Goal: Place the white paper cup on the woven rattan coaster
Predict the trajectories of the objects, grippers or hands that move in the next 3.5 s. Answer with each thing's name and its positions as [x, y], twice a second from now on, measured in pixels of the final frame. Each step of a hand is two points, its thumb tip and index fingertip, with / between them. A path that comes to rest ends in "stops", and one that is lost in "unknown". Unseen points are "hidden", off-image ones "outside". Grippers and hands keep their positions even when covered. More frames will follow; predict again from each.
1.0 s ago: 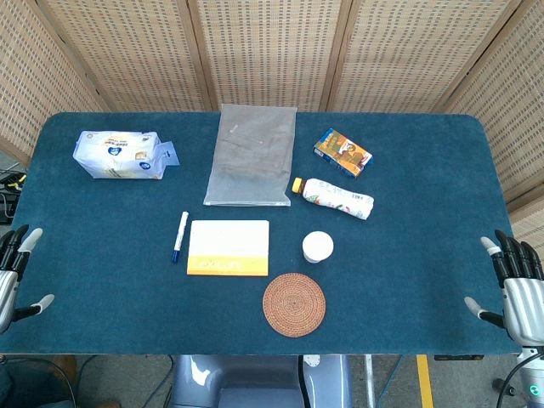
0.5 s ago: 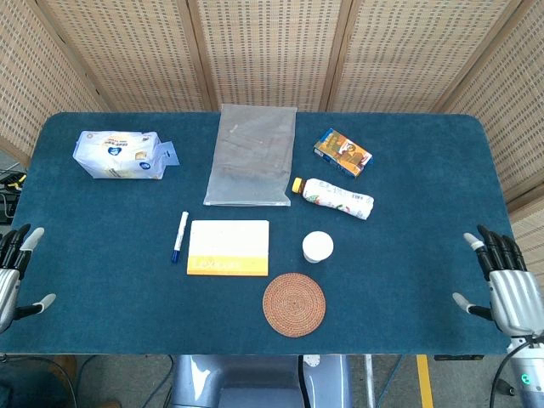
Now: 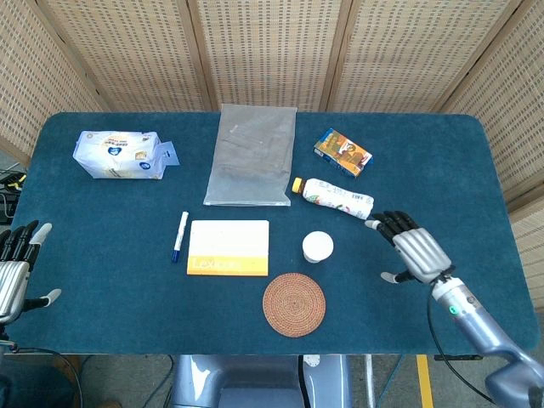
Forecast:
white paper cup: [318, 247] [318, 247] [319, 249] [312, 262] [303, 294] [299, 303] [294, 300] [292, 299]
left robot hand: [59, 291]/[49, 225] [63, 288]/[55, 224] [63, 288]/[55, 224] [64, 289]/[58, 224] [66, 290]/[61, 225] [66, 291]/[61, 225] [66, 291]/[61, 225] [63, 291]/[56, 225]
right robot hand: [382, 275]/[366, 223] [337, 270]/[315, 225] [323, 265]/[308, 236] [313, 273]/[301, 251] [307, 305]/[292, 283] [303, 314]/[288, 292] [303, 314]/[274, 274] [327, 301]/[296, 253]

